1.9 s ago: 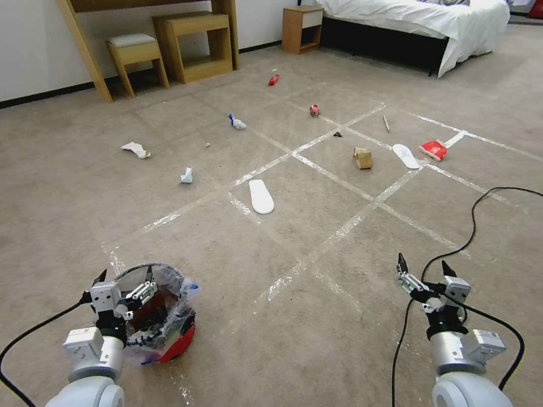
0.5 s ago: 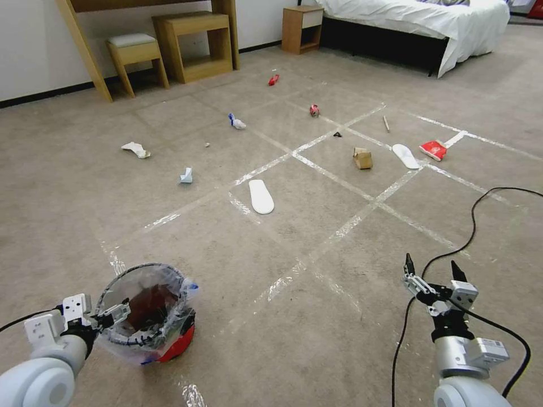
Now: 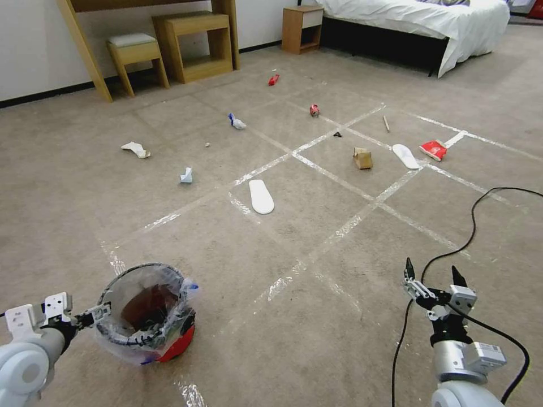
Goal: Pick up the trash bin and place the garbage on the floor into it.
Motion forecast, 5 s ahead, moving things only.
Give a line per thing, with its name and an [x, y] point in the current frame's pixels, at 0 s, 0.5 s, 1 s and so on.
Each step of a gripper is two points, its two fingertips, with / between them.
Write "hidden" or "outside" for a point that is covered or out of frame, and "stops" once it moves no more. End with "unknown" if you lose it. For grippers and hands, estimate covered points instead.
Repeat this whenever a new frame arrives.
red trash bin with plastic liner: [147, 315] [146, 315] [145, 315] [145, 315] [145, 315] [143, 315] [138, 308] [131, 294] [129, 293] stops
white slipper: [261, 196] [261, 196] [261, 196] [261, 196] [261, 196] [261, 196] [261, 196] [261, 196] [260, 205] [259, 216] [257, 226]
small brown cardboard box: [362, 158] [362, 158] [362, 158] [362, 158] [362, 158] [362, 158] [362, 158] [362, 158] [364, 164] [367, 171] [369, 179]
robot's left gripper: [74, 321]/[116, 307] [75, 319]/[114, 305] [76, 326]/[114, 311] [87, 322]/[115, 312] [104, 319]/[111, 317] [108, 313]/[108, 313] [101, 305]/[101, 305] [87, 292]/[87, 292] stops
robot's right gripper: [455, 266]/[410, 257] [458, 271]/[412, 261] [457, 274]/[412, 264] [453, 274]/[409, 264] [449, 272]/[406, 262] [447, 275]/[405, 265] [455, 272]/[413, 261] [462, 267]/[418, 257] [459, 265]/[415, 257] stops

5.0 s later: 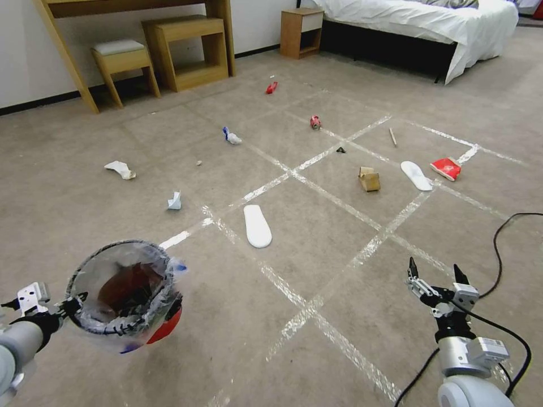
red trash bin with plastic liner: [126, 296] [127, 296] [129, 297] [129, 297] [131, 300] [133, 303] [130, 309] [124, 316] stops
white slipper: [257, 226] [256, 244] [256, 256] [256, 267] [256, 276] [256, 284] stops
small brown cardboard box: [369, 179] [374, 192] [378, 200] [382, 207] [385, 213] [388, 219] stops
robot's left gripper: [85, 295]/[86, 295] [86, 296]/[87, 296] [89, 297]/[89, 297] [89, 297]/[89, 296] [90, 299]/[90, 299] [92, 301]/[93, 301] [92, 308]/[92, 307] [85, 319]/[85, 318] [82, 323]/[83, 323] stops
robot's right gripper: [456, 267]/[412, 259] [455, 266]/[411, 258] [453, 266]/[410, 258] [451, 266]/[408, 258] [449, 265]/[407, 257] [420, 267]/[384, 257] [359, 291]/[329, 279] [304, 303]/[277, 294] [290, 311]/[264, 303] [284, 309]/[258, 302] [277, 308]/[252, 300]

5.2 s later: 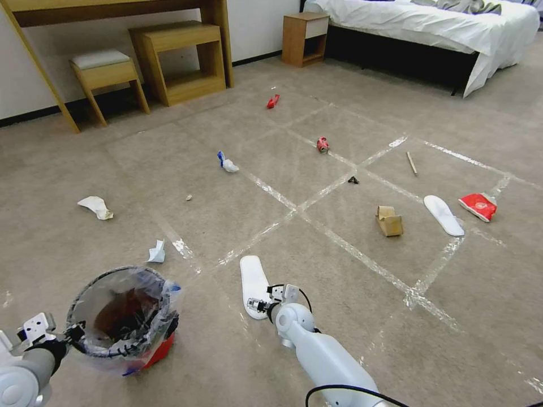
red trash bin with plastic liner: [123, 321] [124, 320] [126, 319] [127, 319] [128, 320] [129, 320] [129, 320] [130, 315] [138, 307] [145, 304] [152, 302]
white slipper: [256, 287] [255, 287] [253, 287] [252, 287] [253, 287] [253, 287] [256, 286] [262, 266] [265, 218] [209, 196] [153, 175]
robot's left gripper: [83, 324]/[84, 324] [84, 324]/[85, 323] [85, 324]/[86, 323] [88, 322]/[89, 322] [91, 322]/[91, 322] [89, 323]/[89, 323] [89, 324]/[89, 324] [89, 319]/[90, 319] [99, 308]/[100, 308] [112, 303]/[112, 303] [117, 300]/[118, 300]
robot's right gripper: [275, 306]/[250, 299] [274, 307]/[250, 300] [272, 308]/[248, 301] [267, 307]/[252, 303] [258, 312]/[247, 310] [259, 313]/[250, 311] [256, 312]/[255, 312] [262, 289]/[262, 289] [281, 246]/[281, 246] [265, 188]/[265, 188] [192, 207]/[191, 207]

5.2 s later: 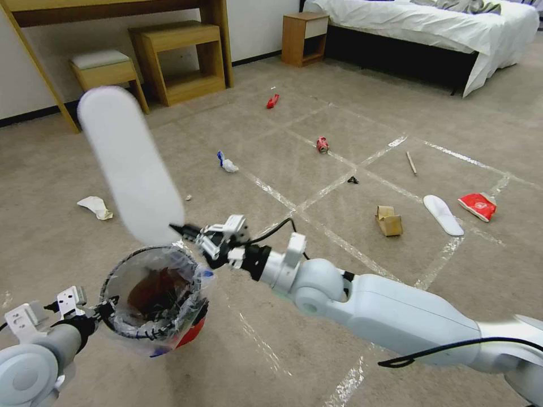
red trash bin with plastic liner: [155, 301] [153, 297] [151, 295] [151, 295] [150, 295] [149, 295] [148, 296] [143, 294] [139, 292] [136, 293] [134, 294]
white slipper: [131, 166] [106, 213] [91, 240] [96, 246] [119, 263] [143, 286] [145, 286] [140, 285] [134, 284] [131, 284] [129, 285]
robot's left gripper: [116, 299]/[117, 298] [114, 296]/[115, 296] [114, 294]/[115, 294] [112, 294]/[113, 294] [112, 295]/[112, 295] [112, 295]/[112, 294] [112, 296]/[112, 296] [104, 296]/[105, 296] [100, 295]/[101, 295] [91, 294]/[92, 294] [86, 295]/[87, 295]
robot's right gripper: [173, 228]/[173, 229] [154, 265]/[154, 266] [141, 280]/[141, 280] [145, 282]/[145, 282] [154, 277]/[153, 278] [161, 268]/[149, 289] [172, 258]/[150, 295] [205, 174]/[174, 197] [319, 92]/[289, 95] [458, 106]/[428, 100] [433, 197]/[396, 195]

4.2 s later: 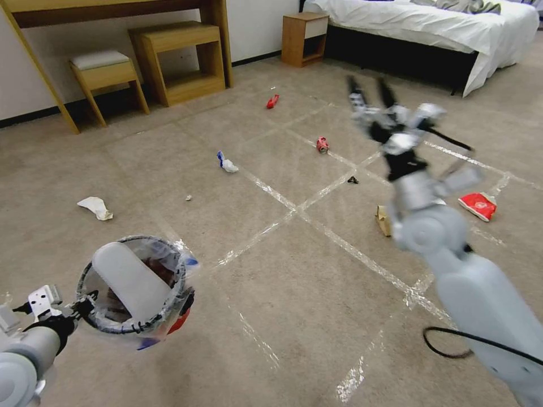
small brown cardboard box: [389, 221] [389, 221] [389, 221] [389, 223] [393, 229] [396, 236] [401, 246] [406, 257] [413, 268] [420, 282] [427, 296]
robot's left gripper: [95, 294]/[96, 294] [87, 294]/[88, 294] [87, 297]/[88, 297] [90, 300]/[91, 300] stops
robot's right gripper: [390, 81]/[361, 78] [461, 142]/[427, 137] [421, 215]/[384, 215] [419, 226]/[381, 225] [415, 229]/[377, 227] [412, 230]/[375, 229] [410, 230]/[373, 229] stops

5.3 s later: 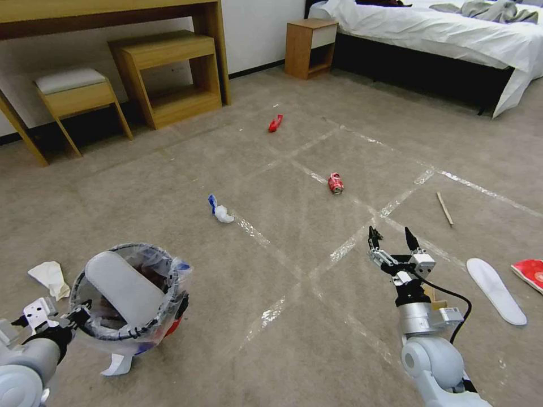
red trash bin with plastic liner: [130, 298] [128, 299] [130, 300] [129, 303] [127, 306] [127, 307] [129, 308] [130, 309] [130, 311] [129, 314] [133, 312]
white slipper: [125, 290] [123, 290] [125, 291] [124, 294] [122, 297] [122, 299] [124, 299] [125, 300] stops
small brown cardboard box: [431, 303] [437, 320] [438, 321] [438, 321] [438, 321] [438, 321] [437, 321] [434, 321] [431, 321] [428, 321] [422, 296]
robot's left gripper: [89, 303]/[90, 303] [88, 303]/[88, 303] [89, 303]/[90, 303] [89, 308]/[89, 307] [86, 310]/[86, 310] [83, 312]/[83, 312] [88, 312]/[89, 312] [87, 315]/[88, 315] stops
robot's right gripper: [407, 230]/[372, 228] [404, 231]/[369, 230] [406, 229]/[370, 228] [412, 240]/[379, 231] [428, 287]/[404, 261] [437, 313]/[419, 284] [474, 342]/[453, 307] [443, 337]/[426, 306] [451, 344]/[435, 317] [442, 340]/[434, 326] [435, 319]/[435, 319]

